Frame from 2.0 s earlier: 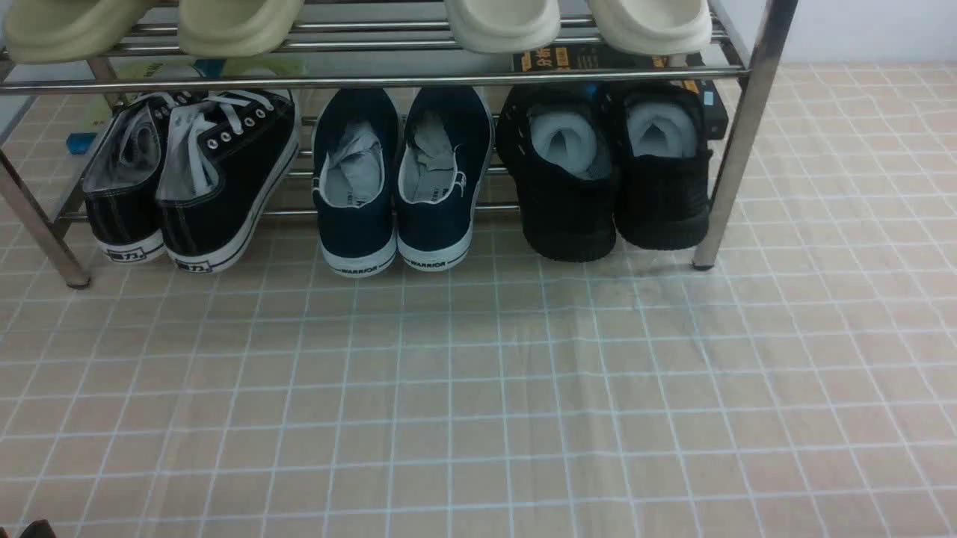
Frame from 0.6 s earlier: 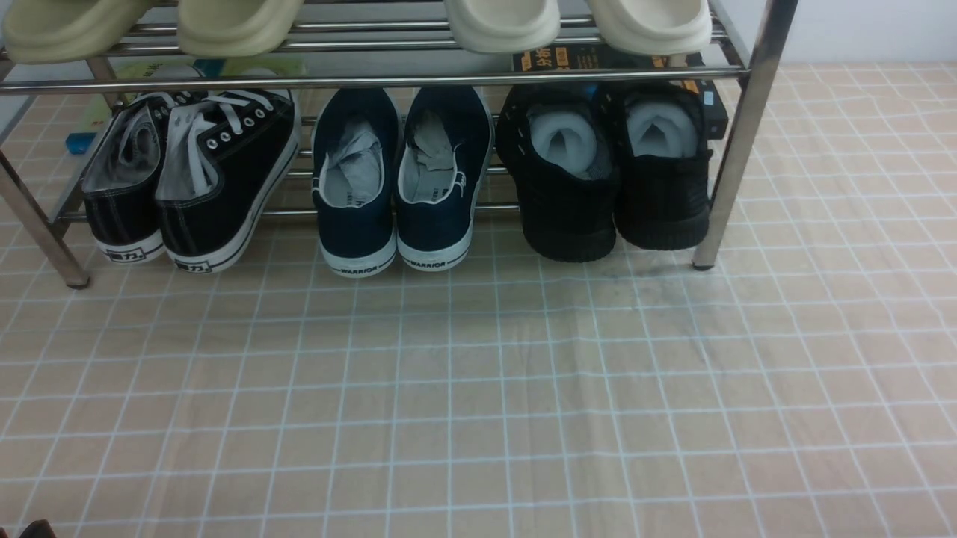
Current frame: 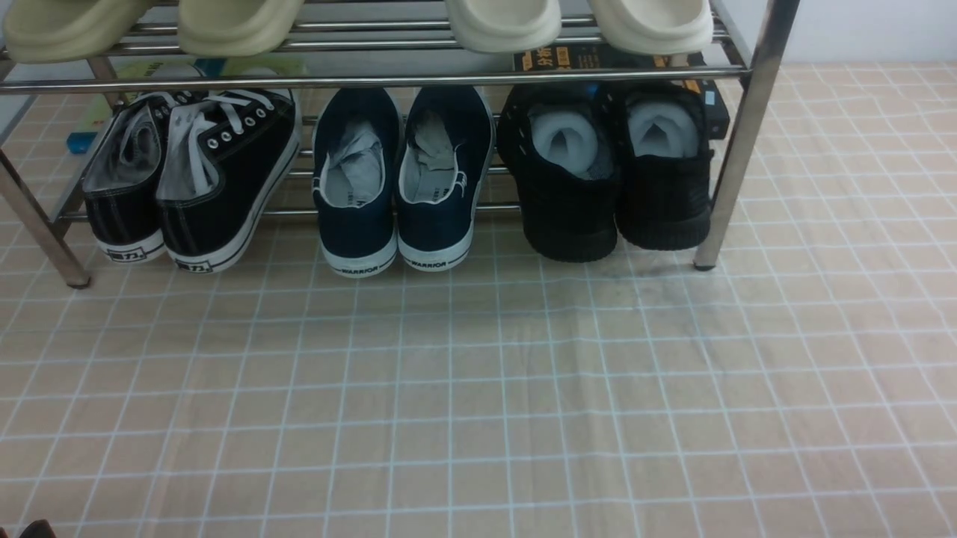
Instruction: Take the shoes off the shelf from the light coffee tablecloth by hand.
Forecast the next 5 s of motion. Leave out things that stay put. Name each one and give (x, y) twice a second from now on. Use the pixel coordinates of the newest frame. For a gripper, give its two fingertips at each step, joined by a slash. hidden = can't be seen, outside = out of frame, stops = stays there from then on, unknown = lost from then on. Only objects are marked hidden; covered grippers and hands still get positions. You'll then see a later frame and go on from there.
black sneaker: (559, 161) (559, 161) (559, 161) (559, 161) (561, 161) (579, 167) (613, 163) (657, 237) (662, 364) (588, 329) (570, 316)
robot's right gripper: outside outside (671, 319)/(673, 319) (536, 187)/(572, 170) (528, 186)/(571, 162) (571, 177)/(573, 177) (591, 160)/(593, 159) (653, 164)/(656, 163) (633, 341)/(635, 339) (562, 313)/(565, 312) (554, 291)/(557, 290)

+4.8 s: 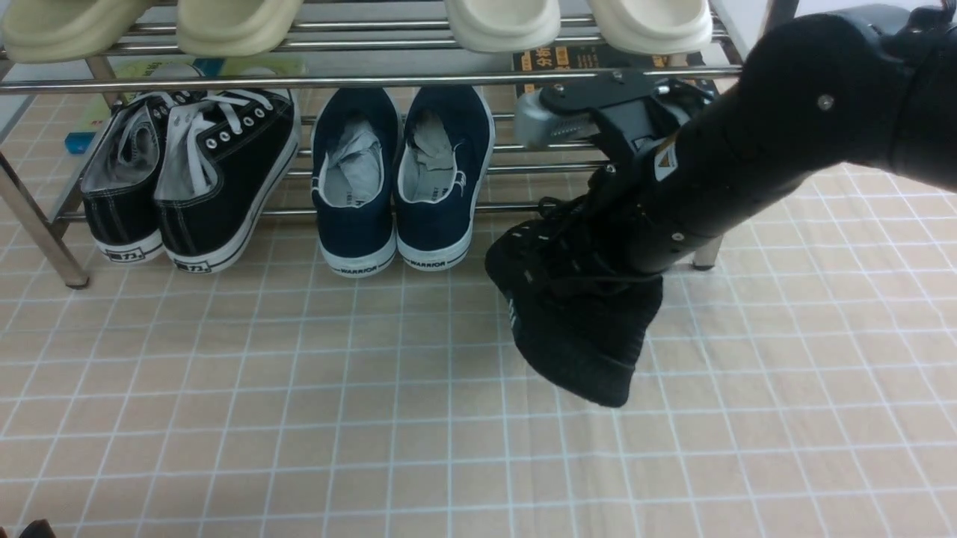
black sneaker: (576, 303) (560, 334) (534, 362) stops
black sneaker: (658, 157) (658, 157) (658, 157) (658, 157) (658, 157) (674, 164) (690, 196) (680, 253) (669, 310) (662, 337) (658, 342)
robot's right gripper: (555, 286)/(558, 284) (536, 333)/(540, 331) (476, 352)/(515, 343) (606, 167)/(607, 167) (617, 156)/(660, 142) (634, 185)/(638, 184) (712, 201)/(715, 200) (682, 309)/(684, 309) (647, 334)/(650, 333) (585, 337)/(620, 334) (635, 224)/(645, 221)

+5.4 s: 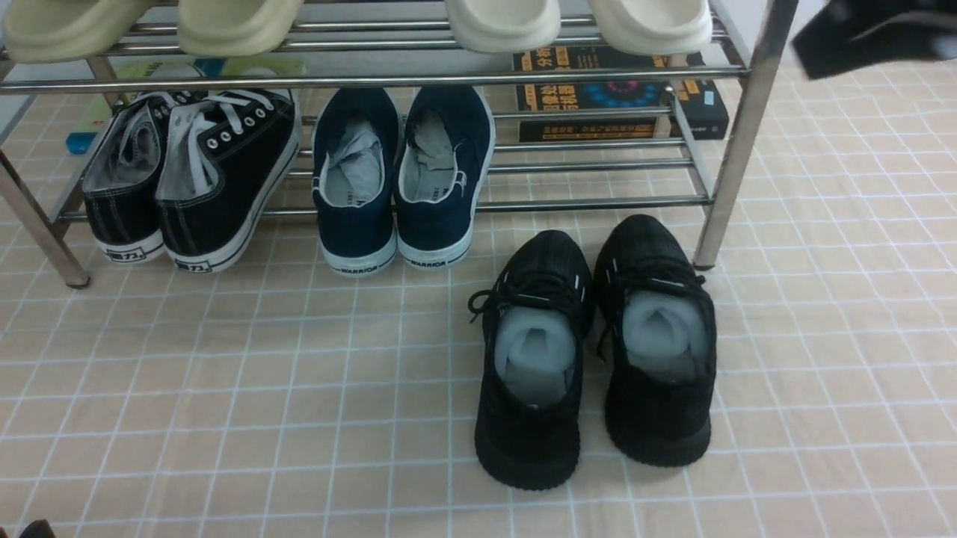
robot's right gripper: (811, 56)/(811, 56) outside outside outside outside outside outside outside stops

